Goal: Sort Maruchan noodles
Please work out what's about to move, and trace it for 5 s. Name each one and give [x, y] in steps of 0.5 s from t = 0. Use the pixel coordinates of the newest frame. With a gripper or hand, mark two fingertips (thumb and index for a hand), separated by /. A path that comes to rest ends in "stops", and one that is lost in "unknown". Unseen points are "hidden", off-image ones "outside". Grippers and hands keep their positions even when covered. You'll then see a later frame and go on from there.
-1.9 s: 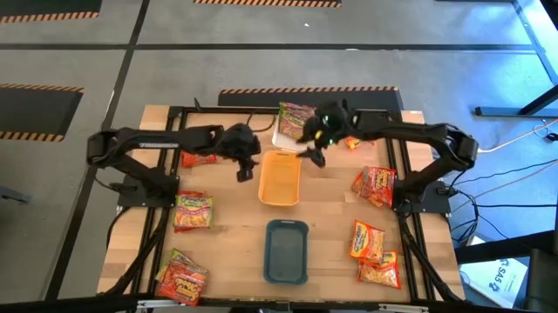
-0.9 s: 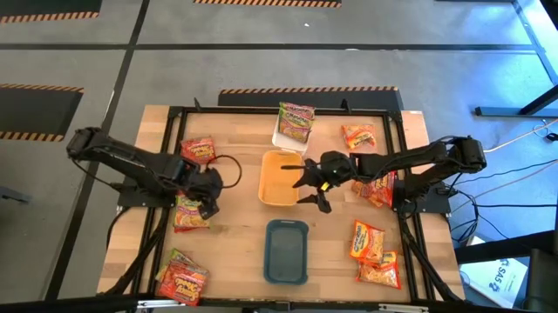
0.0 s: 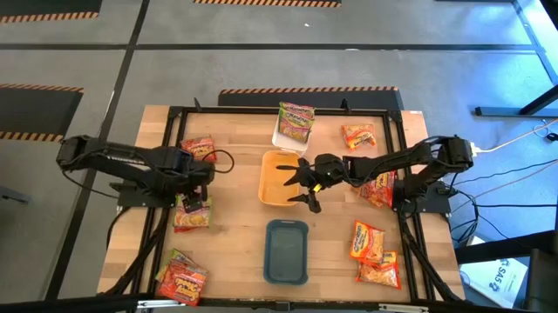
green Maruchan noodle packet: [193, 211] [194, 217] [197, 216] [211, 199] [231, 183] [247, 168] [257, 161] stops
robot's left gripper: [192, 194]/[195, 205] [197, 202]/[198, 208] [203, 204]/[203, 204] [212, 193]/[212, 194] [231, 172]/[231, 172] [244, 156]/[244, 156] [254, 151]/[254, 152] [258, 152]/[258, 153] [258, 152]/[260, 161] [253, 147]/[258, 164] [261, 156]/[263, 171]
robot's right gripper: [287, 200]/[285, 187] [286, 195]/[284, 181] [286, 195]/[285, 182] [283, 184]/[285, 170] [281, 181]/[282, 166] [271, 175]/[274, 162] [265, 170]/[269, 154] [264, 167]/[268, 155] [266, 165]/[268, 160] [266, 168]/[267, 163] [266, 170]/[266, 165]

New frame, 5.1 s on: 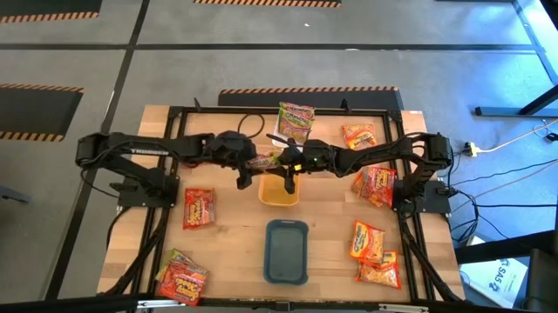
green Maruchan noodle packet: [261, 162] [264, 161] [266, 156] [283, 128] [296, 125] [297, 128] [294, 130] [290, 135] stops
human hand: outside outside outside outside [245, 310]/[255, 300] [242, 310]/[250, 298] [242, 310]/[250, 297] [244, 309]/[253, 296] [257, 306]/[263, 293] stops
robot's left gripper: [261, 159]/[263, 172] [263, 161]/[264, 168] [263, 152]/[264, 160] [272, 126]/[273, 133] [295, 122]/[295, 128] [293, 128]/[293, 134] [287, 129]/[287, 135] [284, 133]/[284, 138] [291, 128]/[290, 137] [291, 123]/[290, 133] [291, 118]/[291, 128]
robot's right gripper: [266, 170]/[266, 165] [264, 169]/[266, 159] [278, 173]/[280, 156] [300, 164]/[303, 148] [314, 166]/[318, 150] stops

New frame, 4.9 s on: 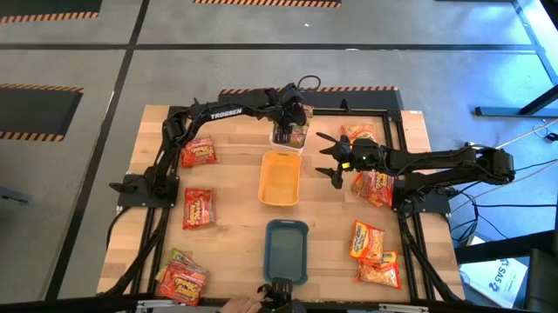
green Maruchan noodle packet: [176, 270] [176, 270] [176, 270] [176, 270] [176, 270] [177, 268] [177, 268] [187, 243] [194, 228] hidden [212, 245]
red noodle packet: [183, 283] [183, 283] [183, 283] [183, 283] [183, 283] [184, 282] [185, 280] [199, 250] [213, 217] [215, 214] [222, 213]
red noodle packet: [199, 208] [199, 208] [199, 208] [199, 208] [199, 208] [199, 208] [199, 208] [199, 208] [201, 186] stops
robot's left gripper: [292, 118]/[292, 129] [297, 108]/[298, 120] [260, 123]/[263, 135] [239, 185]/[242, 196] [213, 243]/[218, 251] [179, 298]/[188, 303] [174, 304]/[183, 309] [191, 268]/[199, 274] [207, 223]/[214, 230] [187, 237]/[195, 243] [208, 250]/[213, 258]
robot's right gripper: [316, 168]/[320, 153] [315, 169]/[319, 154] [314, 185]/[316, 168] [314, 206]/[314, 189] [308, 223]/[307, 205] [304, 221]/[304, 203] [304, 219]/[305, 202] [304, 219]/[304, 202] [299, 220]/[300, 201] [300, 222]/[300, 204] [298, 235]/[295, 217]

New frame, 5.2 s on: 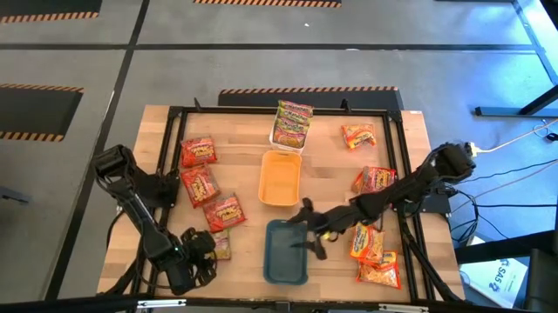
green Maruchan noodle packet: [212, 245] [212, 245] [212, 247] [214, 258] [219, 265] [218, 265] [218, 266] [218, 267] [218, 268] [222, 268] [224, 268]
robot's left gripper: [213, 251]/[218, 260] [195, 230]/[200, 239] [200, 228]/[205, 238] [203, 241]/[206, 250] [207, 254]/[209, 263] [206, 251]/[210, 259] [209, 256]/[212, 265] [203, 263]/[206, 272] [205, 266]/[206, 273] [211, 265]/[211, 265] [212, 267]/[212, 267]
robot's right gripper: [289, 245]/[285, 225] [257, 265]/[253, 244] [236, 275]/[233, 255] [237, 277]/[234, 257] [238, 276]/[234, 257] [238, 277]/[235, 258] [238, 279]/[234, 259] [238, 279]/[234, 259] [236, 277]/[233, 257] [238, 278]/[235, 259] [248, 278]/[244, 258]

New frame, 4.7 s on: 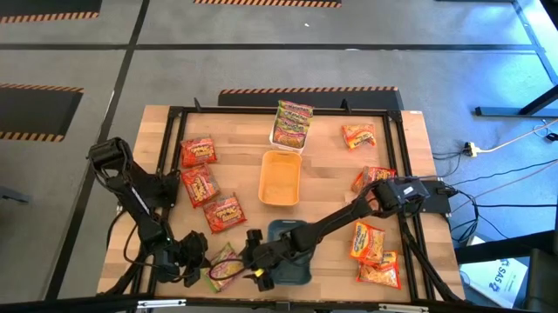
robot's left gripper: [212, 264]/[212, 264] [212, 266]/[212, 266] [212, 264]/[212, 264] [216, 264]/[216, 264] [216, 264]/[216, 264] [219, 260]/[219, 260] [219, 261]/[219, 261] [217, 262]/[217, 262] [218, 257]/[219, 266] [215, 246]/[217, 255] [215, 247]/[219, 260]
robot's right gripper: [243, 276]/[240, 256] [249, 280]/[244, 260] [246, 273]/[243, 253] [238, 259]/[238, 240] [232, 254]/[230, 238] [235, 264]/[231, 248] [233, 266]/[229, 252] [231, 260]/[230, 256] stops

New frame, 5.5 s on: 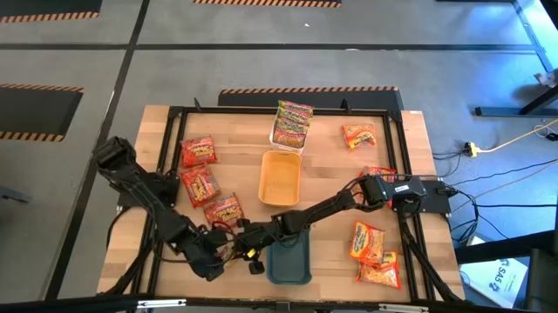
green Maruchan noodle packet: [221, 255] [222, 253] [230, 244] [252, 194] [271, 151] [281, 139] [288, 132] [287, 137] stops
robot's left gripper: [217, 252]/[222, 264] [220, 254]/[222, 261] [227, 246]/[228, 252] [253, 197]/[253, 203] [268, 146]/[268, 152] [288, 124]/[288, 130] [282, 134]/[281, 139] [283, 137]/[282, 143] [283, 131]/[282, 141] [278, 133]/[276, 141] [258, 128]/[260, 137]
robot's right gripper: [232, 258]/[231, 253] [234, 261]/[231, 248] [266, 254]/[260, 240] [304, 222]/[300, 209] [318, 195]/[318, 183] [321, 193]/[322, 182] [322, 189]/[324, 178] [322, 186]/[325, 176] [322, 186]/[324, 176] [324, 167]/[329, 157] [334, 143]/[342, 136]

